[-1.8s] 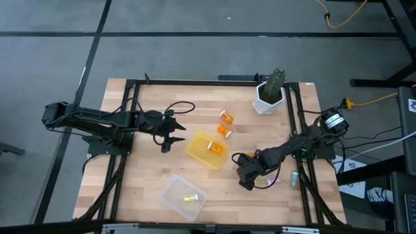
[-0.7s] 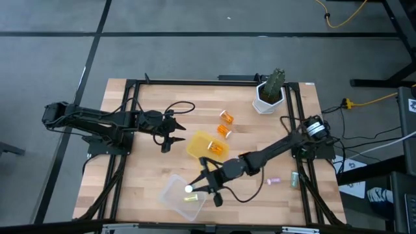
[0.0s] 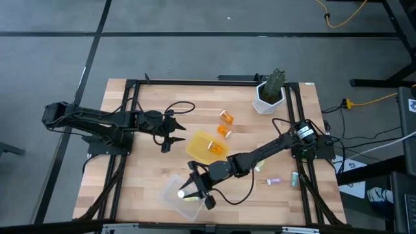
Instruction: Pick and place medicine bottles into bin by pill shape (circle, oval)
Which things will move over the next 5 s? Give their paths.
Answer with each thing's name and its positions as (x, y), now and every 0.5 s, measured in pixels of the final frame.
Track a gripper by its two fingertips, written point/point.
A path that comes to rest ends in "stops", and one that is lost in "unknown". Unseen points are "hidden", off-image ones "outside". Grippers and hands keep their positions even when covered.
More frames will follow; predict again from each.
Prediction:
robot's right gripper: (183, 198)/(180, 190) (184, 186)/(182, 175) (223, 167)/(225, 157) (268, 165)/(273, 156) (280, 178)/(286, 171) (275, 185)/(280, 178) (273, 179)/(277, 172) (272, 181)/(276, 174) (270, 178)/(274, 171) stops

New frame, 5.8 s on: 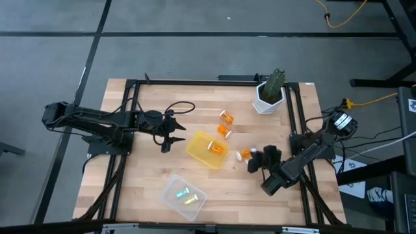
teal pill bottle: (183, 192) (183, 192) (183, 192) (183, 192) (183, 192) (183, 192) (177, 186) stops
purple pill bottle: (254, 152) (247, 141) (216, 156) (199, 174) (192, 182) (186, 187) (185, 198) (188, 209) stops
robot's right gripper: (251, 152)/(254, 151) (245, 139)/(248, 137) (212, 158)/(214, 154) (196, 183)/(195, 177) (187, 193)/(185, 185) (184, 194)/(183, 186) (185, 194)/(183, 185) (186, 192)/(184, 184) (214, 165)/(217, 158) (263, 162)/(270, 160) (288, 176)/(295, 176)

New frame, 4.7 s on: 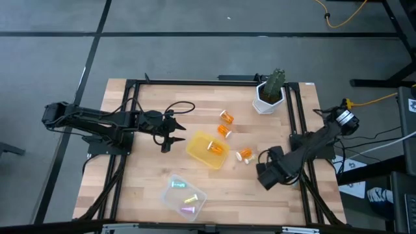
teal pill bottle: (294, 179) hidden hidden hidden hidden hidden hidden hidden (206, 186) (195, 189) (186, 193)
robot's right gripper: (274, 168)/(281, 167) (285, 180)/(293, 179) (290, 184)/(298, 183) (287, 183)/(295, 182) (287, 183)/(293, 182) (285, 184)/(290, 183) (261, 175)/(264, 173) (242, 170)/(244, 167) (213, 189)/(213, 184) (197, 193)/(196, 189) (187, 199)/(185, 193)

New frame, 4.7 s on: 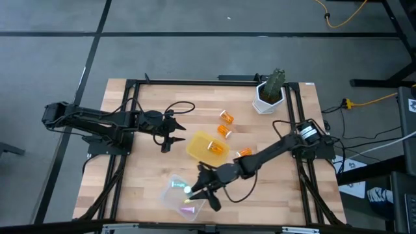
teal pill bottle: (188, 190) (185, 195) (181, 200) stops
robot's right gripper: (189, 198)/(188, 194) (187, 199)/(185, 192) (186, 199)/(184, 192) (180, 184)/(180, 177) (180, 176)/(180, 169) (186, 162)/(187, 156) (200, 157)/(203, 151) (228, 148)/(232, 143) (231, 145)/(241, 138) (251, 160)/(260, 152) (251, 168)/(256, 157)

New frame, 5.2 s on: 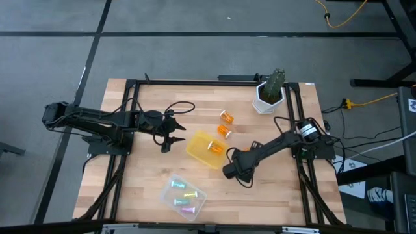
yellow pill bottle: hidden hidden hidden hidden hidden hidden hidden (192, 190) (190, 194) (188, 197) (191, 201)
robot's right gripper: (252, 165)/(257, 155) (252, 166)/(255, 155) (250, 174)/(254, 165) (244, 175)/(248, 166) (240, 170)/(244, 162) (241, 169)/(244, 166) (227, 173)/(228, 170) (187, 195)/(187, 190) (185, 200)/(184, 193) (184, 201)/(183, 192) (182, 194)/(182, 185)

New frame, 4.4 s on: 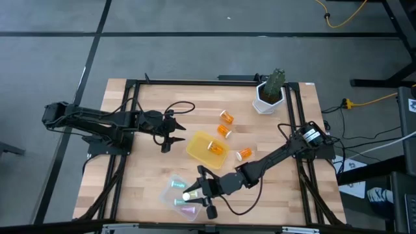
yellow pill bottle: (187, 196) (190, 200) (193, 205) (196, 209) stops
robot's right gripper: (185, 201)/(183, 193) (183, 195)/(182, 186) (183, 181)/(184, 172) (209, 151)/(214, 141) (232, 144)/(239, 138) (248, 156)/(254, 150) (247, 157)/(249, 149) (246, 157)/(247, 148) (246, 160)/(246, 152) (243, 161)/(244, 153) (242, 161)/(243, 153)

